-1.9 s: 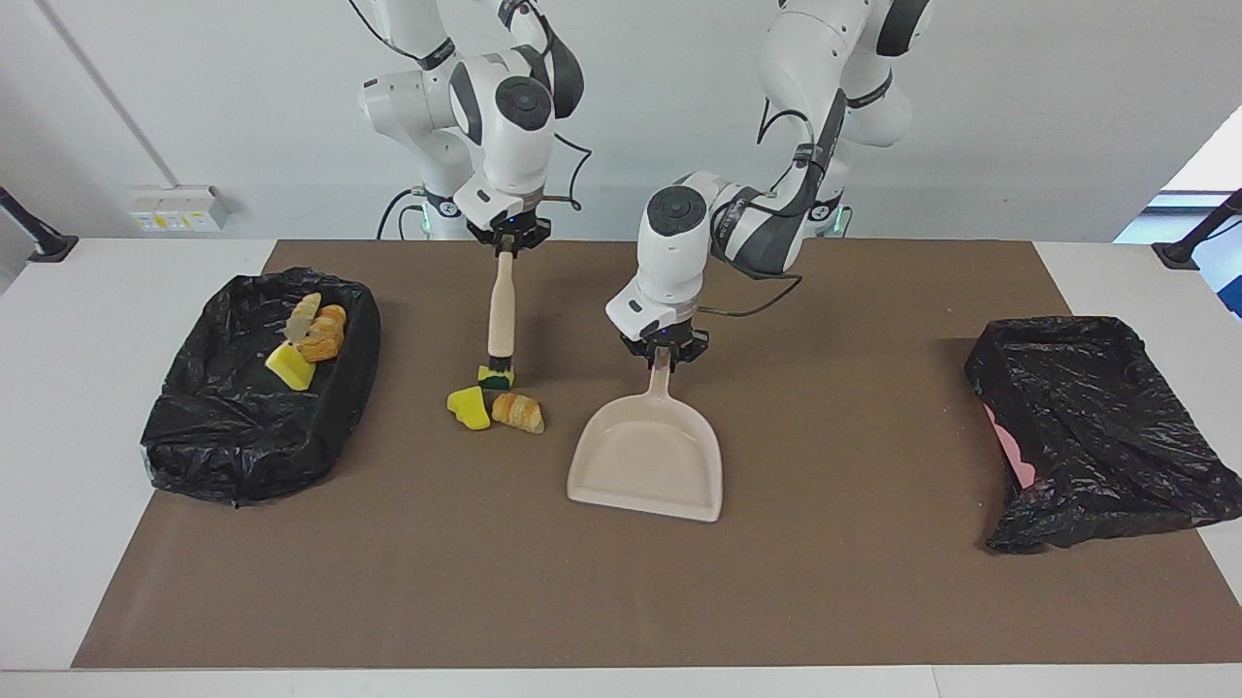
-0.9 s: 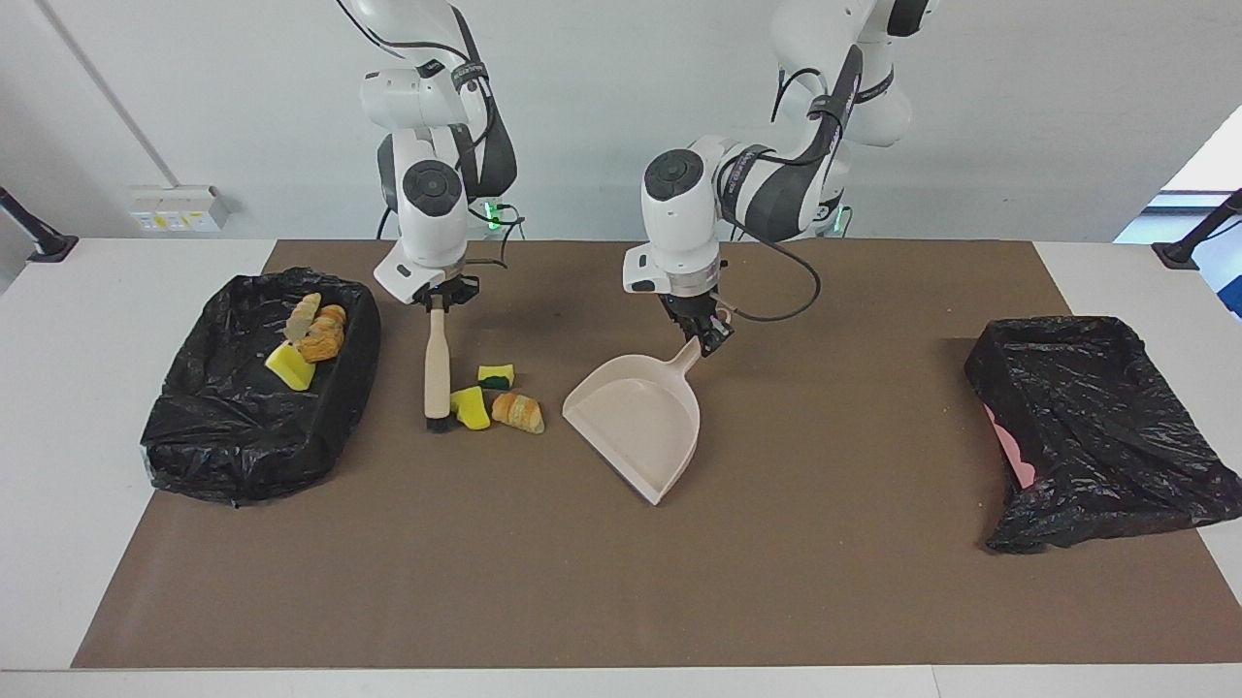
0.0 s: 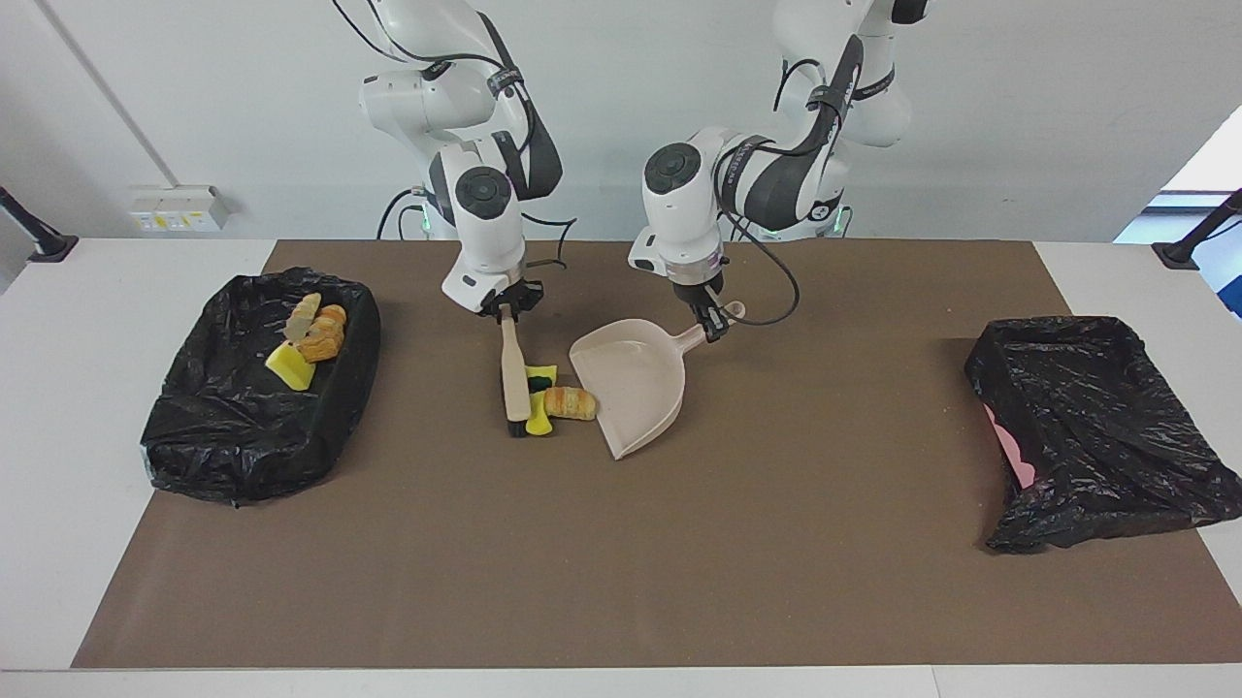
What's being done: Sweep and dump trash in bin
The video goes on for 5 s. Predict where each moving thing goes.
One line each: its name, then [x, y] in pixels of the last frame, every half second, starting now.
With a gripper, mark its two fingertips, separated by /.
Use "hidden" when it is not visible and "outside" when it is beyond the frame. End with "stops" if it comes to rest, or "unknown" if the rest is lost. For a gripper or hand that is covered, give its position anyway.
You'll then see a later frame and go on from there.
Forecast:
beige hand brush with black bristles: [514, 374] [589, 359] [571, 327] [560, 297] [598, 280] [618, 281] stops
beige dustpan: [635, 380] [635, 378] [641, 380] [670, 384] [771, 381] [890, 372] [1008, 366] [1109, 366] [1162, 367] [1183, 355] [1189, 334]
yellow and green sponge piece: [540, 376] [620, 346] [629, 346] [657, 349] [754, 345] [867, 335] [972, 333] [1055, 335] [1091, 334] [1040, 395] [1038, 397]
yellow sponge piece: [538, 413] [627, 362] [646, 360] [684, 362] [789, 361] [910, 351] [1021, 340] [1104, 336] [1120, 339] [1081, 341] [1078, 338]
piece of croissant: [571, 403] [634, 386] [641, 385] [670, 388] [769, 387] [886, 377] [1000, 369] [1087, 366] [1112, 368] [1075, 368] [1073, 369]
robot's left gripper: [704, 327]/[712, 341] [704, 326]/[712, 339] [704, 327]/[712, 340] [741, 337]/[749, 352] [863, 333]/[872, 349] [999, 322]/[1011, 338] [1098, 302]/[1117, 316] [1219, 293]/[1240, 306] outside outside outside
robot's right gripper: [499, 320]/[512, 318] [573, 305]/[586, 301] [559, 272]/[573, 269] [557, 235]/[570, 235] [599, 225]/[612, 225] [613, 237]/[626, 237] [613, 238]/[625, 238] [610, 238]/[622, 238] [612, 239]/[624, 239] [599, 241]/[637, 242] [568, 276]/[618, 280]

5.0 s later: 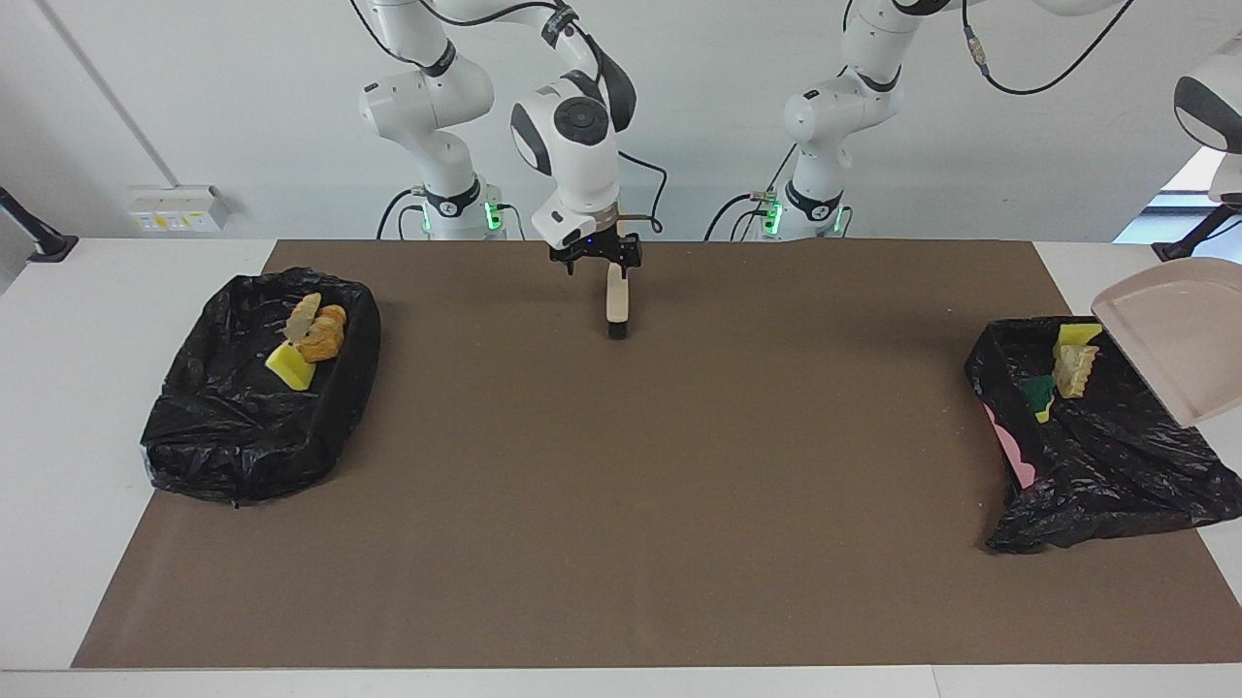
beige dustpan: [1192, 334] [1150, 348] [1011, 393] [868, 438] [766, 454] [694, 469] [663, 486] stops
robot's left gripper: outside outside [1072, 309]/[1094, 320] [892, 347]/[912, 354] [760, 369]/[779, 372] [686, 378]/[705, 378] [638, 403]/[657, 402] [632, 402]/[678, 400] [742, 367]/[803, 366] [895, 306]/[963, 311] [975, 225]/[1049, 232]
robot's right gripper: [573, 273]/[621, 276] [514, 307]/[567, 316] [488, 307]/[545, 319] [398, 290]/[461, 302] [296, 255]/[363, 267] [237, 215]/[307, 223] [243, 223]/[314, 231] [262, 213]/[331, 218] stops

